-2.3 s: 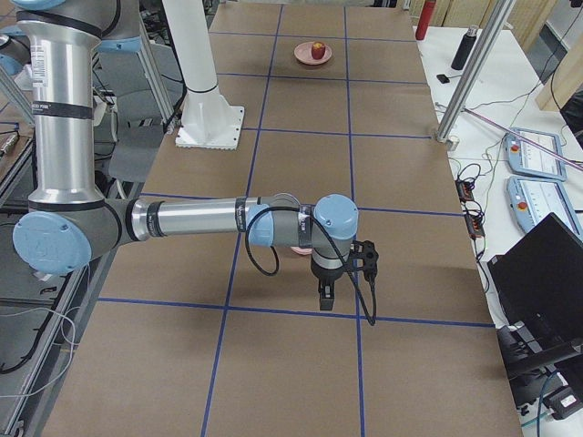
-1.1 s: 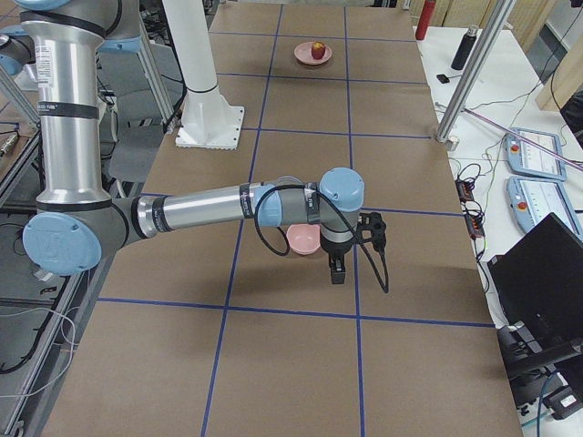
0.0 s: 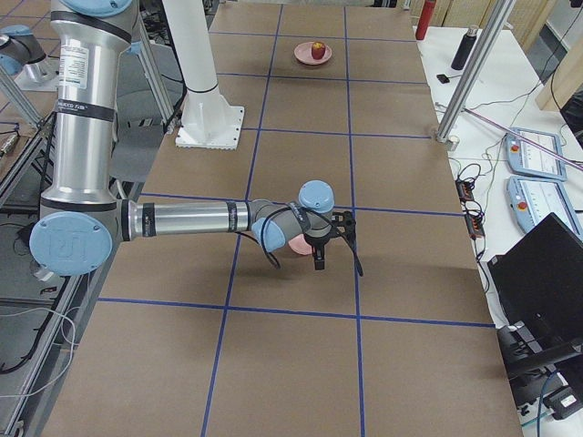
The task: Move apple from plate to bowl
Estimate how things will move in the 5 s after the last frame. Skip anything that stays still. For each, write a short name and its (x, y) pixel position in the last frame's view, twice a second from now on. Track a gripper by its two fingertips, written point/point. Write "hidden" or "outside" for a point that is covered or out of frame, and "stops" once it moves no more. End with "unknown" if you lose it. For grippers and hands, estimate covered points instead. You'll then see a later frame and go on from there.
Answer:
pink bowl: (304, 238) (305, 239) (306, 239) hidden hidden hidden (322, 113) (319, 116) (314, 121) stops
robot's right gripper: (316, 241)/(319, 266) (309, 251)/(311, 272) (309, 254)/(310, 260) (310, 246)/(310, 248) (325, 200)/(325, 201) (330, 154)/(330, 155) (319, 126)/(319, 127) (313, 127)/(313, 127) (312, 129)/(311, 132) (315, 121)/(313, 133) (341, 117)/(339, 135)

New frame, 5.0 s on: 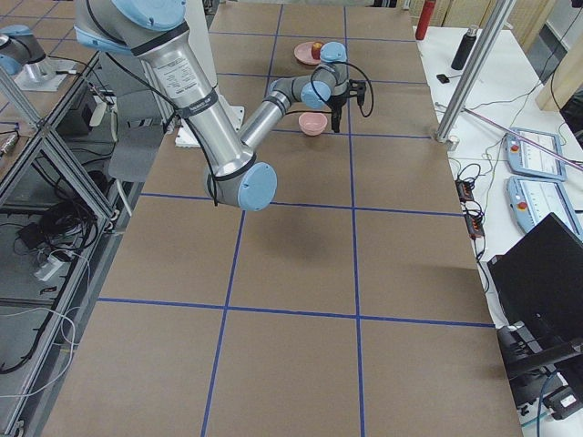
robot's left gripper: outside outside (335, 11)/(329, 17) (331, 25)/(323, 31) (326, 39)/(319, 46) (324, 44)/(317, 52) (323, 47)/(316, 55) (322, 51)/(315, 59) (321, 52)/(315, 59) (321, 48)/(316, 54) (321, 63)/(318, 71)
robot's right gripper: (339, 115)/(337, 133) (363, 153)/(368, 173) (345, 222)/(356, 246) (310, 271)/(323, 300) (305, 275)/(317, 305) stops

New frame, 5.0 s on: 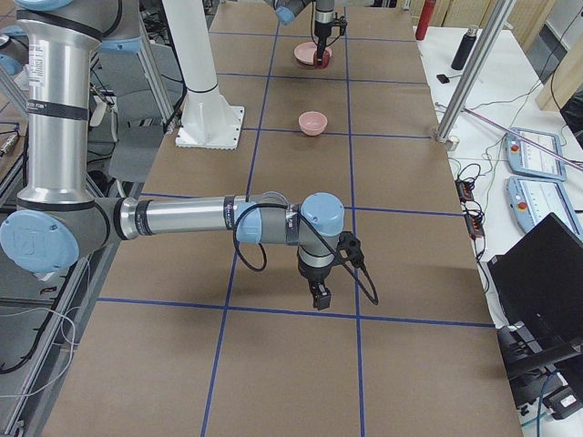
red-yellow apple: (322, 59) (319, 85) (316, 111) (313, 116) (312, 120) stops
robot's left gripper: (321, 61)/(319, 68) (311, 90)/(311, 100) (315, 110)/(316, 120) (313, 115)/(314, 125) (310, 116)/(311, 127) (310, 114)/(311, 125) (315, 90)/(314, 100) (324, 52)/(322, 61) (324, 18)/(320, 28) (319, 1)/(314, 8) outside

